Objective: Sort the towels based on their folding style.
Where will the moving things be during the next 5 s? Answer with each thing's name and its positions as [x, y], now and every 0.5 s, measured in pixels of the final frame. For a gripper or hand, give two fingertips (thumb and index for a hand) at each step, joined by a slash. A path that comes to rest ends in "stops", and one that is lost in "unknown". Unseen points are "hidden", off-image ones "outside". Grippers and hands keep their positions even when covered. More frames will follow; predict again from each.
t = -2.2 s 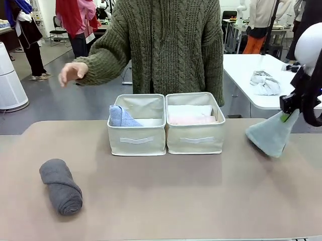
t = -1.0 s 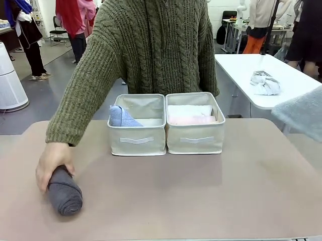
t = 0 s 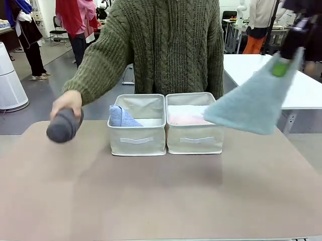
dark grey rolled towel: [65, 122] [114, 73] [170, 75] [191, 80] [201, 95] [197, 110] [196, 119] [196, 119] [196, 127] [196, 132] [196, 135]
teal triangular folded towel: [257, 101] [214, 105] [307, 123] [318, 126] [320, 126] [319, 128] [314, 128] [296, 114] [287, 110] stops
human hand on the left: [78, 117]/[53, 120] [119, 63]/[101, 81] [164, 61]/[166, 77] [189, 68]/[192, 83] [201, 85]/[206, 99] [200, 101]/[201, 116] [199, 111]/[200, 127] [198, 111]/[200, 126] [199, 117]/[204, 128] [198, 120]/[203, 131] [194, 122]/[199, 132]
human hand on the right: outside outside [235, 113]/[237, 116] [206, 102]/[209, 108] [187, 117]/[195, 122] [188, 117]/[195, 124] [191, 115]/[198, 123] [192, 114]/[200, 123] [194, 113]/[205, 122] [194, 116]/[205, 126] [193, 116]/[201, 128]
robot's right gripper: [274, 74]/[272, 75] [231, 83]/[229, 84] outside outside outside outside outside outside [311, 76]/[309, 78] stops

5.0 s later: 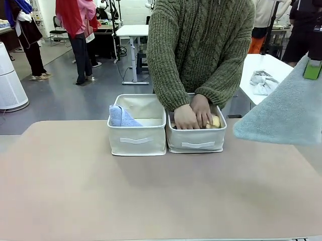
teal triangular folded towel: [288, 110] [288, 110] [287, 110] [233, 81] [175, 75] [175, 75] [162, 77] [149, 82] [143, 89] [142, 92] [144, 100]
human hand on the left: [194, 122]/[199, 132] [194, 119]/[199, 129] [181, 77]/[184, 84] [149, 93]/[143, 98] outside outside outside outside outside outside outside
human hand on the right: [193, 116]/[201, 128] [195, 115]/[201, 126] [235, 89]/[233, 95] outside outside [223, 115]/[226, 119] [227, 116]/[230, 121] [228, 117]/[232, 122] [227, 117]/[231, 122] stops
robot's right gripper: [312, 76]/[310, 78] [312, 76]/[310, 78] [311, 76]/[309, 78] [250, 55]/[246, 57] [187, 52]/[184, 53] [187, 52]/[184, 54] [173, 56]/[170, 58] [159, 64]/[157, 66] [152, 74]/[150, 76] [152, 74]/[150, 76] [152, 83]/[151, 85]

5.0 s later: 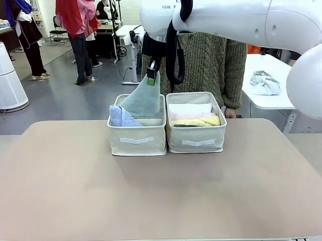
teal triangular folded towel: [144, 100] [147, 106] [149, 113] stops
robot's right gripper: [152, 83]/[151, 85] [154, 90]/[153, 92] [155, 98]/[154, 100] [157, 102]/[156, 104] [158, 99]/[156, 103] [159, 98]/[155, 105] [160, 96]/[155, 105] [180, 67]/[172, 76] [230, 83]/[218, 92] [241, 90]/[229, 101] [241, 91]/[229, 101]

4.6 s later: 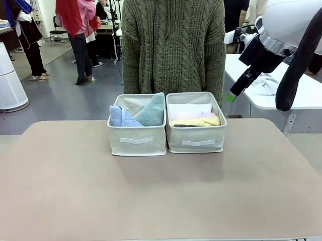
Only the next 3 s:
robot's right gripper: [241, 90]/[229, 101] [241, 90]/[230, 100] [278, 57]/[280, 65] [312, 81]/outside outside stops

